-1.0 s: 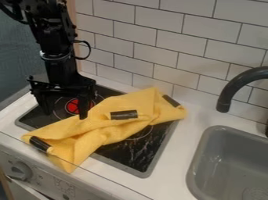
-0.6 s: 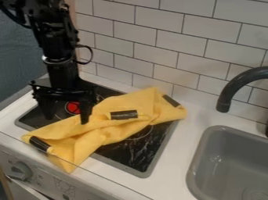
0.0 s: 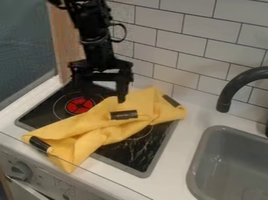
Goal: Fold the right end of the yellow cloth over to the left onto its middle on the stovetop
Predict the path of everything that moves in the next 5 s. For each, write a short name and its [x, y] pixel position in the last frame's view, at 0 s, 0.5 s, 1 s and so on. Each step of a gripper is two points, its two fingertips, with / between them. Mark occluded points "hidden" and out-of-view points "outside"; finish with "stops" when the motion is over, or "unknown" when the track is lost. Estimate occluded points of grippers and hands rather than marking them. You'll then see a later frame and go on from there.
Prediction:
yellow cloth: [106, 125] [106, 125] [106, 125] [106, 125] [107, 125] [107, 125] [107, 125] [106, 125] [102, 123] [94, 125] [91, 127]
black robot gripper: [87, 98]/[121, 102] [117, 93]/[149, 94] [151, 96]/[182, 101] [161, 106]/[190, 112] [164, 106]/[189, 113] [169, 104]/[184, 110] [172, 105]/[181, 109] [171, 103]/[179, 106] [159, 92]/[167, 94] [133, 85]/[142, 86] [115, 97]/[128, 98]

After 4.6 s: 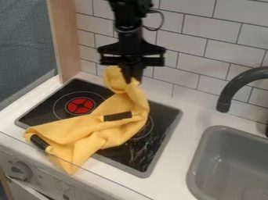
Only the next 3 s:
yellow cloth: [93, 126] [91, 128] [89, 130] [87, 132] stops
black robot gripper: [128, 83]/[137, 84] [112, 100]/[126, 101] [96, 117]/[114, 119] [80, 134]/[103, 136] [73, 130]/[107, 132] [71, 111]/[108, 112] [66, 96]/[104, 97]

